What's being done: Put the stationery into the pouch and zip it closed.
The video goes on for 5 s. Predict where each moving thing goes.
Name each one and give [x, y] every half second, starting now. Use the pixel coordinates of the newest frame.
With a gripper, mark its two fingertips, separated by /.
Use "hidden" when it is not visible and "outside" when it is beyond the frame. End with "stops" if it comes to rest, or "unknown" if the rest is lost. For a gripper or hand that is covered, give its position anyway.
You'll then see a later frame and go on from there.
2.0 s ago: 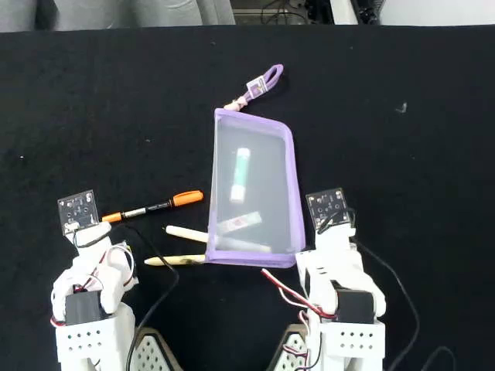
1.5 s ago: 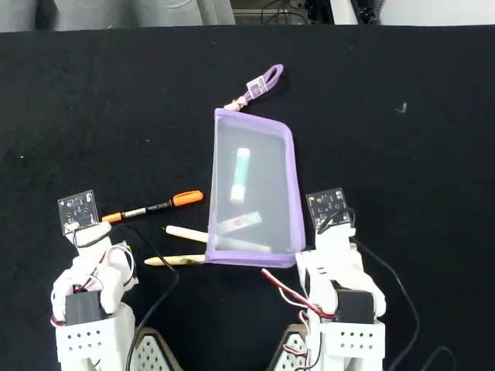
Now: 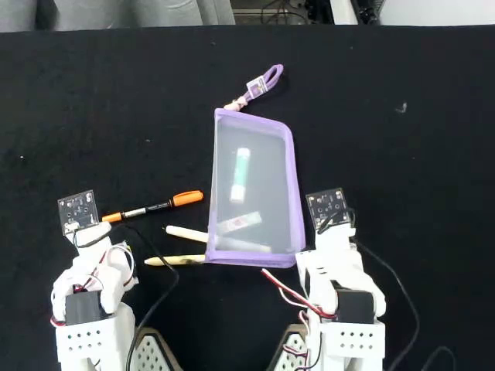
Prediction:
purple mesh zipper pouch: [254, 190] [254, 190] [254, 190] [254, 190] [254, 190] [254, 190] [254, 190] [255, 191] [264, 196] [272, 201] [278, 206]
right gripper: [319, 236]/[325, 235] [317, 236]/[323, 235] [316, 234]/[323, 233] [308, 207]/[325, 203] [296, 173]/[327, 161] [258, 131]/[293, 117] [230, 81]/[264, 74] [220, 93]/[253, 87] [220, 108]/[252, 101] [220, 124]/[251, 114] [224, 132]/[244, 125]

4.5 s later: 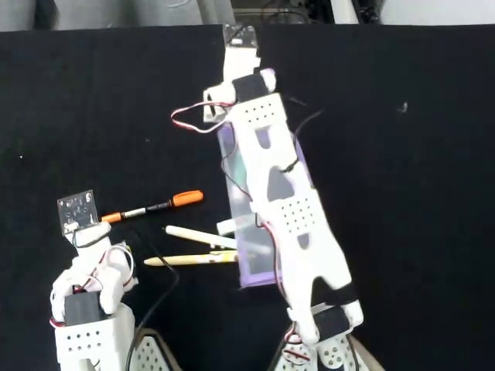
purple mesh zipper pouch: [272, 201] [278, 206] [277, 205] [268, 161] [242, 89] [223, 59] [221, 74] [212, 99] [205, 125] [199, 150] [195, 171]
right gripper: [220, 124]/[251, 114] [224, 132]/[244, 125] [224, 124]/[232, 121] [233, 58]/[241, 56] outside outside [217, 2]/[226, 0] [202, 30]/[212, 27] [209, 65]/[219, 61] [223, 100]/[233, 95] [222, 128]/[232, 122]

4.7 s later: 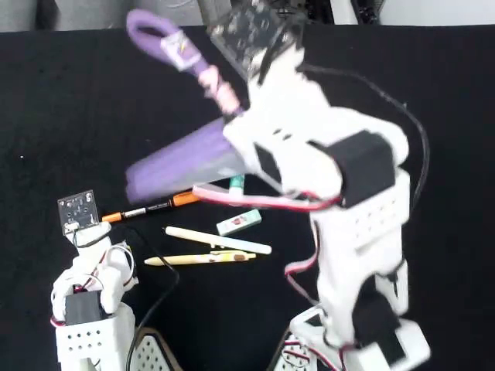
purple mesh zipper pouch: [197, 160] [193, 178] [189, 195] [196, 192] [207, 181] [217, 175] [233, 172] [233, 172] [229, 169] [213, 151] [246, 158]
left gripper: [113, 243]/[118, 243] [113, 243]/[118, 243] [113, 243]/[118, 243] [113, 239]/[118, 239] [111, 225]/[116, 225] [108, 206]/[113, 206] [108, 219]/[111, 220] [150, 242]/[154, 245] [206, 220]/[210, 224] [194, 168]/[200, 169] [194, 168]/[203, 171]
right gripper: [229, 114]/[238, 108] [218, 137]/[227, 130] [206, 159]/[216, 153] [213, 148]/[225, 140] [228, 127]/[242, 119] [240, 115]/[254, 107] [257, 105]/[271, 96] [257, 104]/[271, 95] [257, 109]/[271, 99] [258, 131]/[270, 123] [223, 186]/[231, 179]

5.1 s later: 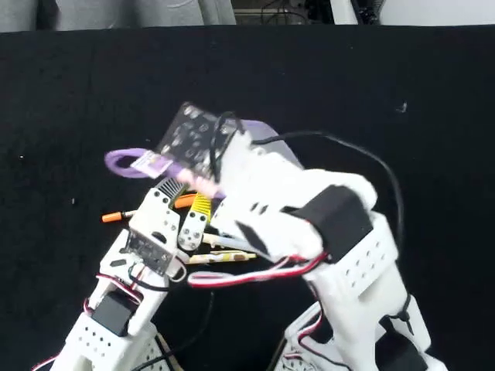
purple mesh zipper pouch: [254, 161] [246, 162] [239, 149] [268, 153] [321, 171] [374, 188] [361, 202] [331, 216] [301, 229] [276, 220] [255, 206]
orange and black marker: [153, 208] [153, 208] [153, 208] [153, 208] [153, 208] [153, 208] [153, 208] [153, 208] [153, 208] [143, 209] [132, 210]
green and white glue stick: hidden hidden [241, 178] [241, 178] [241, 178] [241, 178] [237, 177] [233, 175] [229, 173] [218, 168] [208, 163]
pale green eraser: hidden hidden [239, 223] [239, 223] [239, 223] [239, 223] [231, 221] [222, 219] [212, 218] [193, 212] [172, 207]
white pastel pen: [217, 240] [217, 240] [217, 240] [217, 240] [217, 240] [217, 240] [216, 242] [214, 244] [212, 245] stops
left gripper: [196, 170]/[207, 173] [196, 170]/[205, 173] [189, 167]/[194, 169] [189, 168]/[193, 170] [194, 172]/[198, 174] [199, 176]/[202, 178] [200, 177]/[203, 179] [200, 177]/[203, 179] [200, 177]/[203, 179] [193, 174]/[196, 177] [184, 171]/[188, 173]
right gripper: [214, 199]/[221, 192] [174, 201]/[181, 193] [193, 140]/[203, 133] [250, 132]/[260, 126] [332, 160]/[341, 154] [414, 188]/[422, 183] [411, 215]/[418, 211] [387, 243]/[393, 238] [362, 271]/[368, 266] [340, 259]/[345, 253] [323, 239]/[327, 233]

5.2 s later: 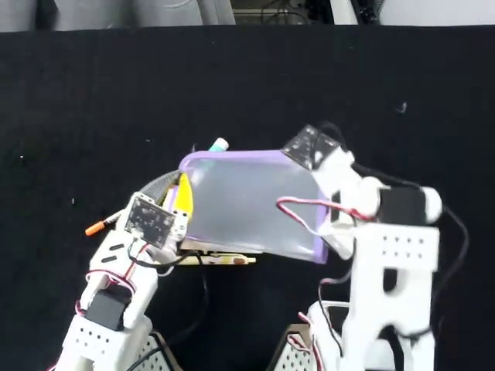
purple mesh zipper pouch: [251, 203] [203, 211] [173, 202] [171, 185] [172, 178] [168, 156] [183, 148] [189, 148] [192, 153] [187, 149] [179, 122]
orange and black marker: [131, 209] [107, 197] [94, 191] stops
pale green eraser: [167, 207] hidden hidden hidden [94, 213] [94, 213] [94, 213] [94, 213] [94, 213] hidden hidden
left gripper: [180, 170]/[185, 172] [122, 162]/[126, 162] [110, 171]/[121, 170] [146, 202]/[170, 205] [196, 224]/[216, 243] [190, 199]/[207, 211] [181, 172]/[194, 177] [170, 164]/[189, 173] [160, 187]/[180, 196] [125, 195]/[150, 200] [111, 192]/[140, 197]
right gripper: [323, 235]/[328, 230] [262, 245]/[267, 240] [224, 227]/[229, 221] [219, 190]/[226, 183] [217, 168]/[224, 162] [210, 156]/[217, 149] [212, 159]/[219, 152] [211, 166]/[218, 160] [200, 173]/[207, 166] [187, 168]/[194, 161] [183, 155]/[190, 148]

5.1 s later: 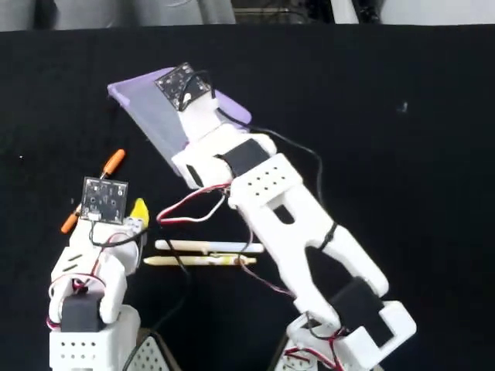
purple mesh zipper pouch: [178, 116] [176, 117] [176, 122] [175, 125] [172, 125] [172, 120] [176, 116] [181, 111] [176, 106] stops
left gripper: [111, 192]/[140, 198] [148, 172]/[179, 180] [147, 160]/[177, 174] [146, 159]/[175, 172] [141, 156]/[168, 162] [141, 157]/[169, 164] [140, 152]/[160, 157] [139, 146]/[148, 147] [127, 136]/[134, 137] [127, 134]/[134, 133] [132, 134]/[139, 134]
right gripper: [183, 152]/[189, 145] [181, 158]/[188, 151] [182, 159]/[189, 152] [181, 162]/[188, 155] [173, 168]/[181, 161] [173, 168]/[182, 161] [176, 173]/[190, 162] [182, 179]/[200, 164] [172, 189]/[193, 170] [163, 196]/[183, 176] [156, 197]/[177, 176]

